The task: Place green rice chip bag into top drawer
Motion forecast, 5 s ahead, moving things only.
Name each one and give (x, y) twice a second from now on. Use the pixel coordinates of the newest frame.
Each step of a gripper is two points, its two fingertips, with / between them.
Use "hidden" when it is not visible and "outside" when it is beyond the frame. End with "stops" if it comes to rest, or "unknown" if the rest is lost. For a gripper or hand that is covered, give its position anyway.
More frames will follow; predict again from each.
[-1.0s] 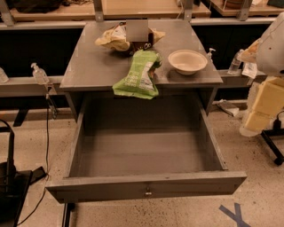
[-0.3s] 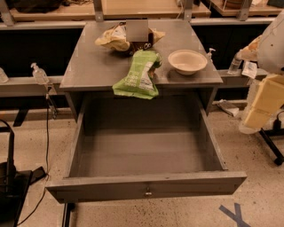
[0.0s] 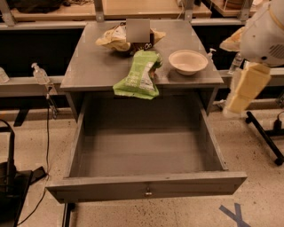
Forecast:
green rice chip bag: (139, 75) (139, 75) (139, 75) (139, 75) (139, 75) (139, 75) (139, 75) (136, 76) (133, 76) (130, 76) (131, 69)
robot gripper: (221, 46)/(228, 114) (197, 39)/(204, 104) (182, 38)/(187, 102) (174, 43)/(186, 104) (154, 55)/(183, 107) (147, 54)/(177, 103) (140, 54)/(171, 99) (137, 57)/(160, 91) (135, 61)/(148, 83) (140, 60)/(143, 74) (142, 51)/(145, 63)

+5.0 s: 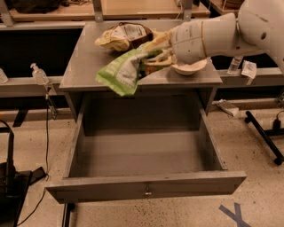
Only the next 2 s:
green rice chip bag: (131, 69) (133, 92) (137, 116) (139, 129) (146, 151)
robot gripper: (142, 51)/(145, 63) (142, 73)/(145, 83) (140, 102)/(142, 110) (141, 102)/(142, 120) (147, 80)/(146, 134)

